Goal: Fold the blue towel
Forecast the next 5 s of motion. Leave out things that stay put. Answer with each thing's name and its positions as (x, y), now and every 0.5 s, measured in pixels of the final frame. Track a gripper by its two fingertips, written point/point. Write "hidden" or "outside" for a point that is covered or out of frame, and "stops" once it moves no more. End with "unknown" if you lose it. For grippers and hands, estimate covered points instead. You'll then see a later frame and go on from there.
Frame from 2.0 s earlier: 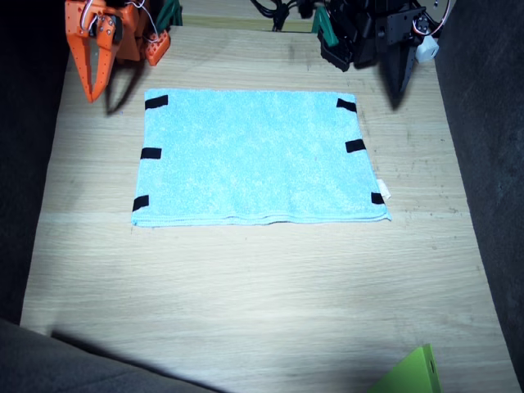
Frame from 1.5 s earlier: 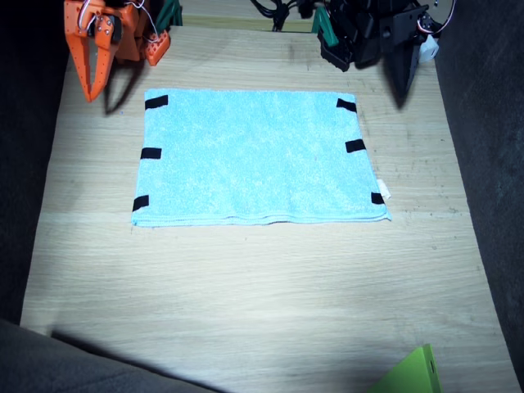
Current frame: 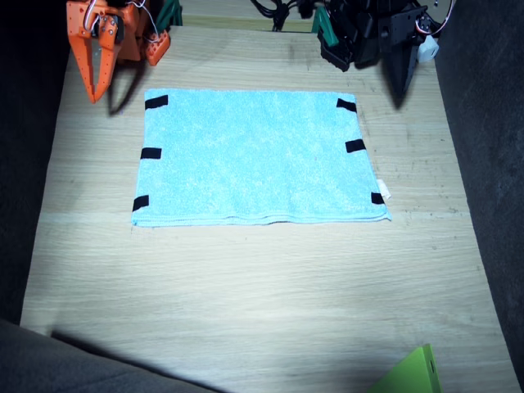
blue towel with black tape marks: (255, 157) (255, 157) (255, 157) (255, 157) (255, 157) (255, 157) (255, 157) (251, 156) (253, 154) (260, 154) (276, 153)
left gripper: (93, 102)/(96, 101) (94, 119)/(98, 117) (111, 128)/(122, 128) (107, 115)/(122, 119) (133, 117)/(150, 121) (141, 125)/(162, 129) (142, 141)/(162, 144) (147, 145)/(154, 146) (159, 126)/(164, 127) (177, 125)/(181, 124) (210, 124)/(214, 121)
right gripper: (397, 105)/(400, 104) (405, 114)/(408, 112) (399, 131)/(402, 128) (398, 124)/(401, 120) (399, 124)/(402, 120) (401, 127)/(405, 124) (407, 127)/(410, 124) (409, 128)/(412, 125) (396, 130)/(399, 127) (388, 133)/(392, 130) (384, 136)/(388, 133)

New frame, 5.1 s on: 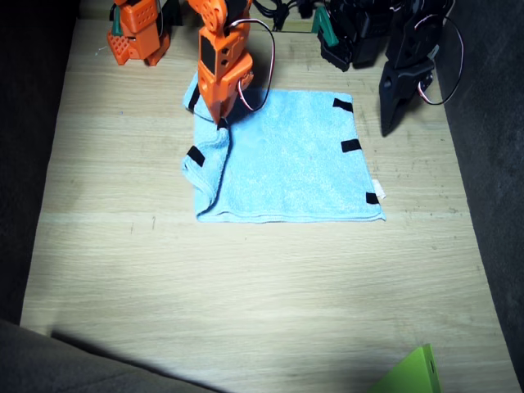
left gripper: (217, 124)/(221, 120) (231, 120)/(235, 115) (238, 131)/(242, 126) (244, 134)/(248, 127) (260, 98)/(264, 93) (233, 115)/(243, 107) (215, 133)/(229, 124) (212, 135)/(226, 127) (197, 141)/(212, 134) (168, 140)/(184, 134) (159, 134)/(175, 130)
right gripper: (383, 136)/(387, 133) (383, 136)/(387, 133) (383, 137)/(386, 134) (382, 136)/(386, 133) (382, 136)/(386, 133) (376, 139)/(385, 135) (364, 140)/(381, 136) (353, 141)/(373, 137) (346, 148)/(363, 144) (344, 150)/(351, 149) (330, 140)/(337, 140)

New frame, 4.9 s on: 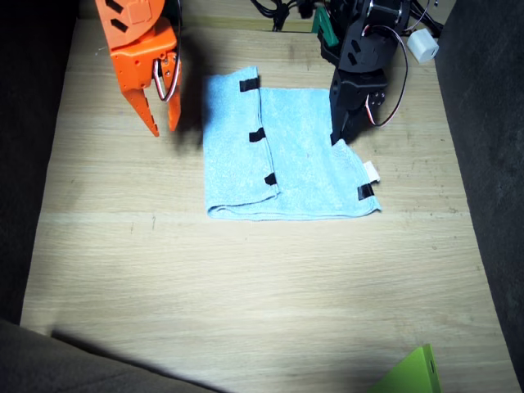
blue towel with black tape marks: (282, 150) (273, 149) (262, 148) (252, 147) (246, 146) stops
left gripper: (157, 136)/(173, 131) (169, 129)/(183, 124) (149, 128)/(162, 127) (130, 135)/(140, 135) (134, 134)/(145, 134) (136, 127)/(147, 128) (137, 122)/(148, 123) (137, 122)/(145, 121) (137, 121)/(142, 120) stops
right gripper: (335, 142)/(341, 141) (313, 136)/(319, 136) (283, 130)/(289, 131) (254, 119)/(260, 123) (237, 106)/(244, 115) (229, 112)/(239, 130) (225, 119)/(237, 141) (242, 127)/(251, 138) (260, 135)/(265, 134) (267, 134)/(273, 135) (248, 110)/(254, 113)

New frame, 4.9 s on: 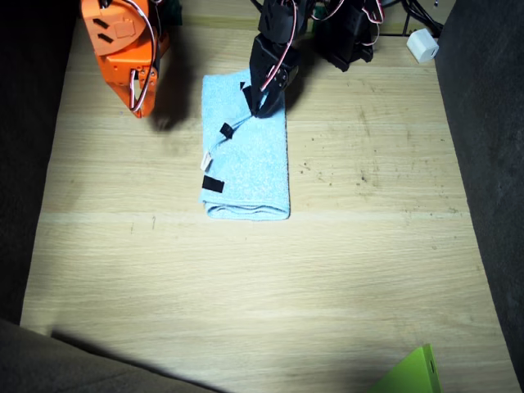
right gripper: (253, 115)/(259, 117) (229, 93)/(234, 96) (205, 79)/(217, 87) (241, 109)/(245, 108) (244, 100)/(249, 101) (233, 96)/(238, 98) (224, 94)/(230, 97) (221, 97)/(227, 100) (221, 98)/(226, 99) (219, 82)/(224, 84) (252, 57)/(257, 60)

